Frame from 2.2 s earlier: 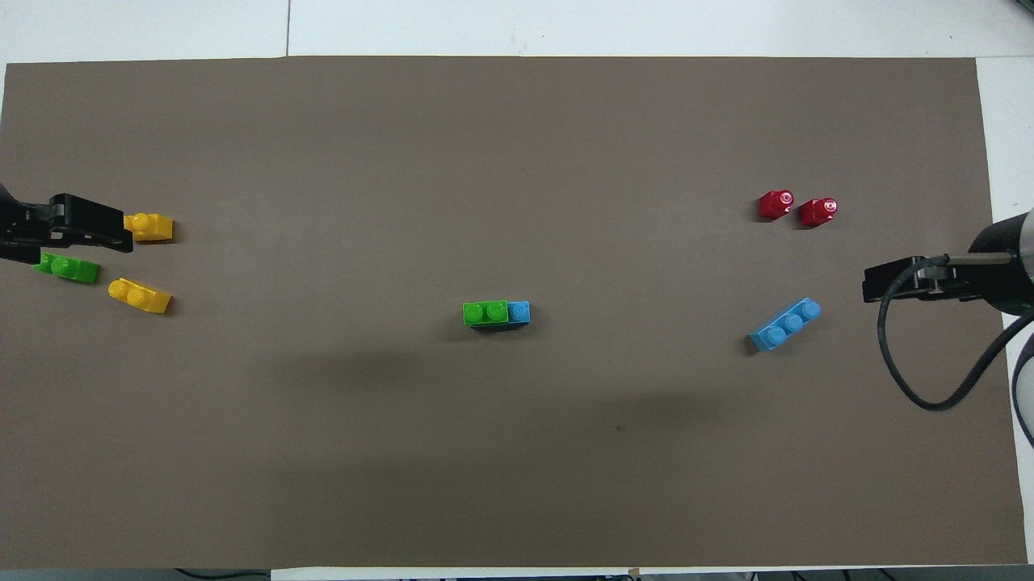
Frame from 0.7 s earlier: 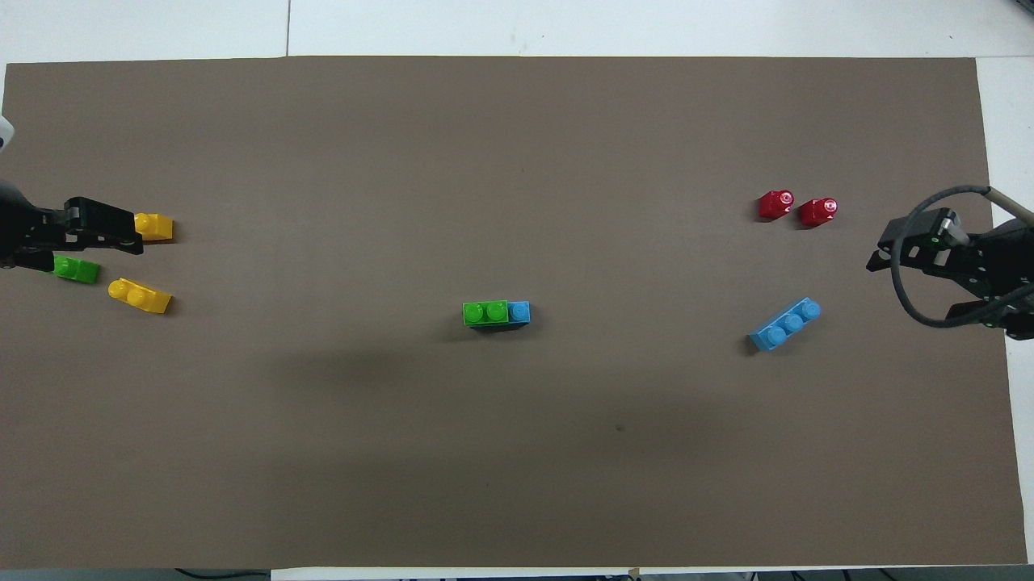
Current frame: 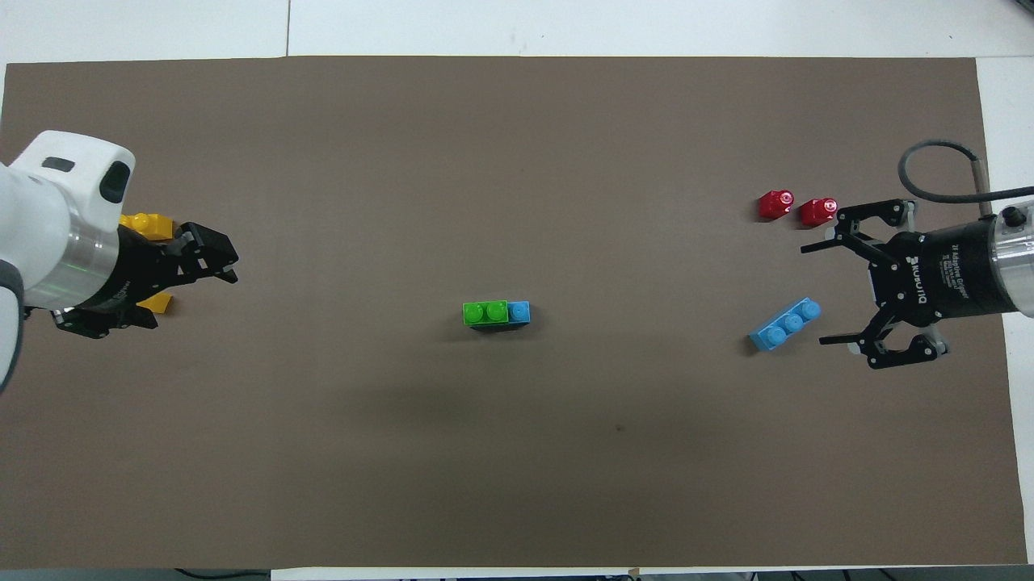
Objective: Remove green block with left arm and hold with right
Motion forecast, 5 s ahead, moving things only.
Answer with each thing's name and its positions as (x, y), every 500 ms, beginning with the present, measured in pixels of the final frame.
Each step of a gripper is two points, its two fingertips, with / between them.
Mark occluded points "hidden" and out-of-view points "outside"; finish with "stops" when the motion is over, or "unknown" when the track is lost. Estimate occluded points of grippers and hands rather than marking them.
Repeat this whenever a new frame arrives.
robot's left gripper: (248, 272)/(180, 323) (323, 271)/(305, 349) (384, 295)/(383, 371) (429, 290)/(440, 359) (441, 290)/(455, 355) (454, 286)/(471, 347) (454, 281)/(471, 342) (459, 278)/(475, 338) stops
robot's right gripper: (809, 336)/(795, 255) (719, 346)/(705, 270) (687, 358)/(675, 287) (646, 354)/(635, 287) (610, 345)/(602, 282) (581, 339)/(575, 280) (553, 338)/(549, 280) (535, 336)/(532, 279) (524, 336)/(521, 279) (514, 336)/(511, 281) (506, 329)/(503, 292)

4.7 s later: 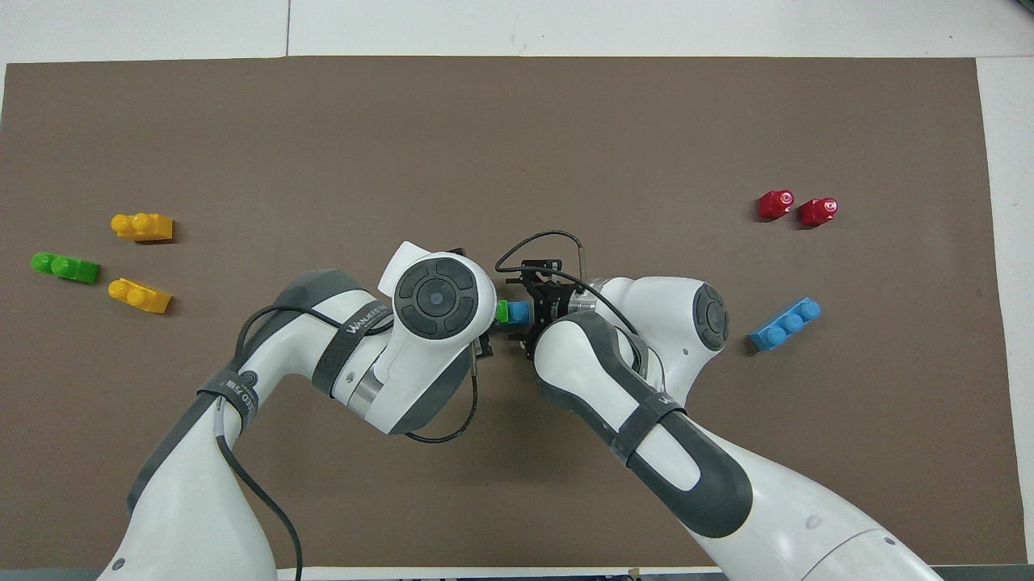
green block: (486, 313) (486, 313) (486, 313) (490, 306) (496, 287) (468, 279) (391, 268) (292, 257) (180, 263) (188, 261) (203, 253)
long blue block: (501, 315) (501, 315) (501, 315) (503, 307) (507, 299) (507, 297) (507, 297) (516, 294) (614, 251) (707, 252) (731, 263)
robot's left gripper: (462, 274)/(478, 331) (462, 274)/(478, 331) (463, 275)/(478, 330) (471, 293)/(476, 315) (476, 284)/(482, 307) (446, 270)/(453, 295) (369, 255)/(369, 281) (261, 236)/(253, 260) (168, 242)/(156, 264) (179, 239)/(168, 260) (194, 230)/(184, 250)
robot's right gripper: (513, 334)/(510, 283) (503, 321)/(502, 300) (503, 320)/(502, 300) (508, 312)/(507, 291) (514, 304)/(513, 284) (515, 304)/(514, 284) (515, 304)/(514, 284) (521, 302)/(520, 281) (615, 260)/(611, 238) (712, 259)/(706, 238) (742, 270)/(735, 250)

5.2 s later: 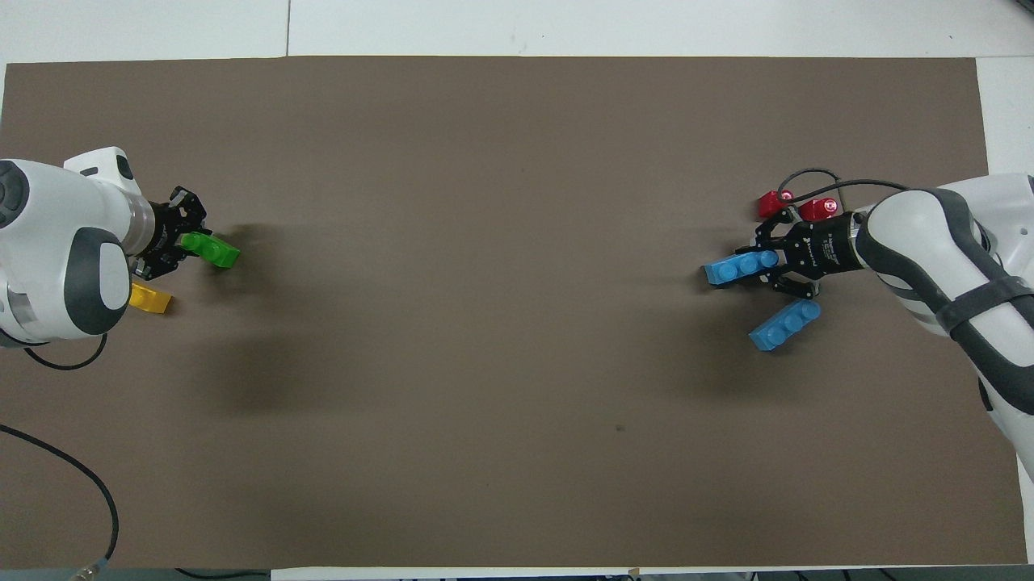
robot's left gripper: (201, 229)/(191, 248) (199, 228)/(188, 246) (208, 219)/(182, 258) (198, 204)/(165, 252) (163, 169)/(118, 221) (120, 185)/(45, 220) (104, 247)/(14, 270) (111, 267)/(17, 289) (105, 256)/(16, 282) (106, 257)/(16, 275) (101, 250)/(11, 262)
robot's right gripper: (743, 272)/(737, 252) (745, 273)/(737, 251) (757, 283)/(741, 231) (785, 267)/(761, 214) (843, 245)/(804, 196) (883, 224)/(828, 190) (905, 218)/(843, 191) (921, 224)/(853, 203) (941, 238)/(866, 220) (991, 258)/(905, 242) (1014, 266)/(923, 250)

